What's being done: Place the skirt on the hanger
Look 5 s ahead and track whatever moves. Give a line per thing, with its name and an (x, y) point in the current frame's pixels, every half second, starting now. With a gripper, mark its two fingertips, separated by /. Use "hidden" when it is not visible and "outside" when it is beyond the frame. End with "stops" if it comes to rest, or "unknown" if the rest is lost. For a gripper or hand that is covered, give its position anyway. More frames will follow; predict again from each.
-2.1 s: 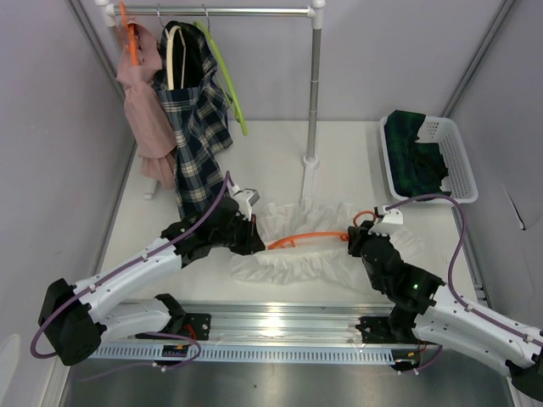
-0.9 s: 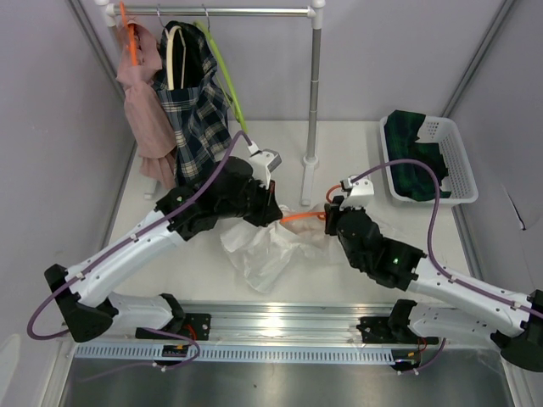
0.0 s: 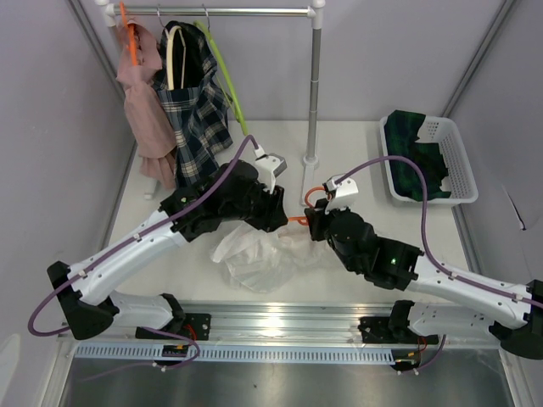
white ruffled skirt: (283, 247) (285, 248) (286, 251) (287, 252) (289, 252) (290, 255) (277, 254) (263, 250) (233, 234) (215, 210) (228, 179)
orange hanger: (309, 215) (317, 209) (319, 210) (319, 211) (318, 211) (316, 211) (303, 211) (285, 204) (245, 181) (212, 151) (223, 115)
robot's left gripper: (277, 215)/(286, 221) (266, 193)/(280, 209) (280, 201)/(289, 221) (287, 220)/(291, 231) (288, 226)/(288, 227) (289, 221)/(290, 223) (273, 222)/(274, 224) (260, 217)/(261, 218) (216, 209)/(217, 209) (204, 171)/(206, 171) (215, 131)/(216, 131)
robot's right gripper: (307, 208)/(309, 208) (320, 200)/(322, 200) (321, 201)/(322, 201) (319, 200)/(321, 200) (318, 202)/(326, 200) (329, 203)/(342, 202) (348, 203)/(361, 204) (350, 209)/(355, 209) (348, 200)/(353, 200) (340, 195)/(345, 195) (340, 195)/(345, 195)

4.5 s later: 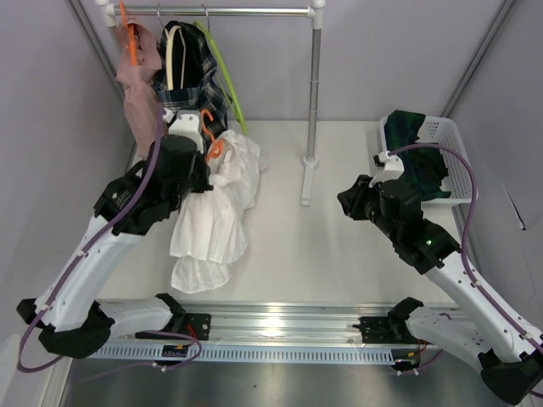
white ruffled skirt: (216, 208) (229, 176) (245, 157) (252, 159) (248, 165) (231, 168) (217, 160) (213, 140) (213, 127) (215, 123) (217, 124)
orange hanger: (212, 148) (224, 112) (244, 93) (254, 97) (253, 103) (236, 102) (213, 91) (205, 74) (207, 59) (211, 54) (213, 55)
lime green hanger: (222, 72) (231, 68) (246, 62) (252, 63) (250, 69) (237, 72) (234, 72) (235, 71) (240, 69) (252, 68) (258, 70)
robot's left gripper: (205, 169)/(207, 169) (216, 129)/(217, 128) (237, 109)/(239, 109) (259, 114)/(261, 114) (239, 125)/(241, 125) (226, 125)/(228, 125) (202, 110)/(204, 110) (197, 91)/(199, 90) (202, 81)/(204, 81) (205, 76)/(207, 76) (209, 75)/(211, 75)
robot's right gripper: (340, 195)/(345, 195) (340, 195)/(345, 195) (343, 195)/(348, 195) (347, 195)/(352, 195) (347, 195)/(352, 195) (346, 196)/(351, 196) (344, 195)/(349, 195) (347, 193)/(352, 193) (351, 192)/(355, 192) stops

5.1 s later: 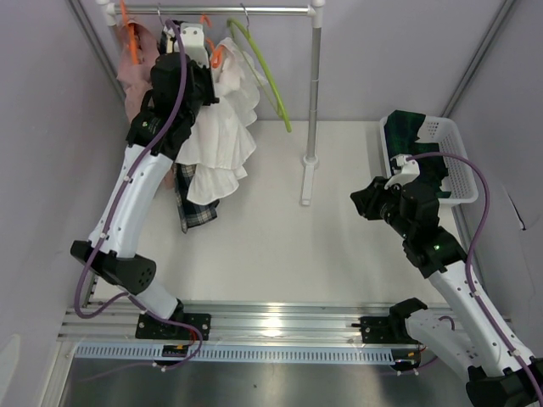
white ruffled skirt: (217, 124) (209, 108) (218, 109) stops
orange hanger: (214, 56) (200, 38) (213, 38) stops
dark green plaid skirt: (414, 159) (414, 159) (414, 159) (414, 159) (414, 159) (414, 159) (414, 159) (414, 159) (414, 158) (434, 134) (445, 104)
robot's left gripper: (207, 77)/(209, 78) (193, 62)/(195, 62) (207, 63)/(209, 63) (205, 66)/(211, 66) (198, 58)/(220, 60) (191, 94)/(213, 98) (221, 178)/(237, 184) (236, 200)/(250, 207) (239, 203)/(252, 210) (244, 205)/(256, 211) (246, 207)/(257, 213)
robot's right gripper: (353, 194)/(357, 194) (353, 194)/(357, 194) (353, 194)/(357, 193) (353, 194)/(358, 194) (354, 194)/(359, 194) (362, 188)/(373, 189) (397, 150)/(414, 161) (389, 150)/(406, 161) (399, 159)/(400, 159) (438, 123)/(438, 123) (461, 76)/(461, 76)

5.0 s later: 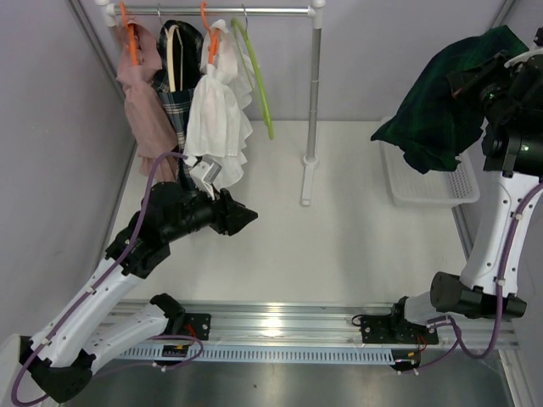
dark green plaid skirt: (446, 102) (366, 187) (321, 242) (325, 243) (325, 243) (327, 241) (330, 236) (332, 241) (337, 243) (341, 245) (345, 245)
robot's left gripper: (246, 207)/(257, 213) (243, 205)/(254, 212) (242, 213)/(254, 218) (230, 215)/(246, 218) (225, 212)/(241, 214) (228, 214)/(244, 216) (254, 232)/(267, 233) (269, 236)/(279, 237) (276, 231)/(286, 233) (281, 235)/(290, 237) (292, 230)/(302, 232)
robot's right gripper: (453, 76)/(453, 76) (325, 182)/(325, 182) (322, 214)/(344, 216) (281, 240)/(303, 233) (275, 255)/(289, 248) (290, 238)/(290, 238) (319, 205)/(319, 205) (349, 207)/(349, 207) (365, 206)/(365, 206) (369, 203)/(369, 203) (372, 202)/(372, 202)

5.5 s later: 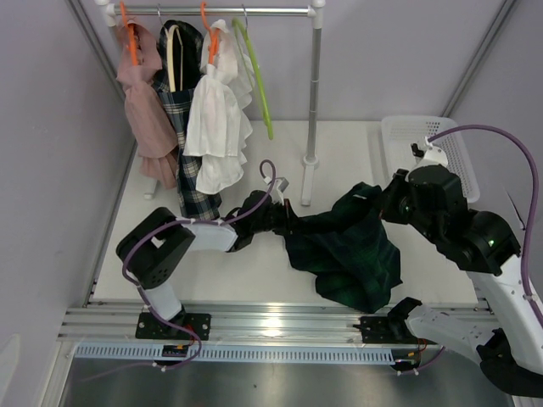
dark green plaid skirt: (349, 246) (349, 239) (354, 231) (357, 232) (354, 232) (342, 227) (323, 202) (318, 222) (314, 260) stops
robot's left gripper: (305, 226)/(305, 226) (276, 200)/(276, 200) (282, 216)/(293, 219) (297, 213)/(308, 215) (302, 215)/(310, 215) (288, 206)/(288, 206) (255, 153)/(255, 153) (249, 179)/(249, 179) (265, 227)/(265, 227) (270, 229)/(270, 229) (269, 230)/(269, 230)
robot's right gripper: (377, 198)/(377, 198) (389, 183)/(389, 183) (388, 174)/(388, 174) (389, 175)/(389, 175) (391, 174)/(391, 174) (394, 171)/(394, 171) (406, 142)/(406, 142) (400, 182)/(400, 182) (365, 244)/(368, 245) (354, 234)/(375, 240) (355, 228)/(375, 230)

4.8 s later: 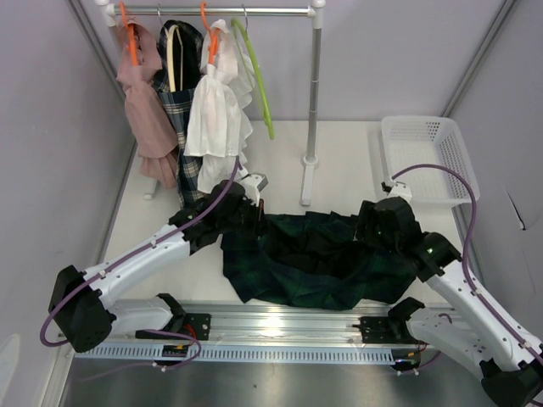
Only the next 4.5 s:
dark green plaid skirt: (315, 260) (316, 260) (316, 259) (312, 256) (323, 250) stops
robot's left gripper: (270, 229)/(270, 229) (258, 227)/(258, 227) (256, 225)/(256, 225) (255, 212)/(255, 212) (255, 195)/(264, 197) (251, 198)/(263, 203) (239, 106)/(261, 108) (241, 65)/(268, 60) (243, 72)/(269, 69) (252, 75)/(263, 74)
robot's right gripper: (354, 228)/(374, 231) (355, 223)/(375, 223) (356, 222)/(375, 222) (357, 222)/(357, 222) (377, 214)/(377, 214) (376, 220)/(376, 220) stops

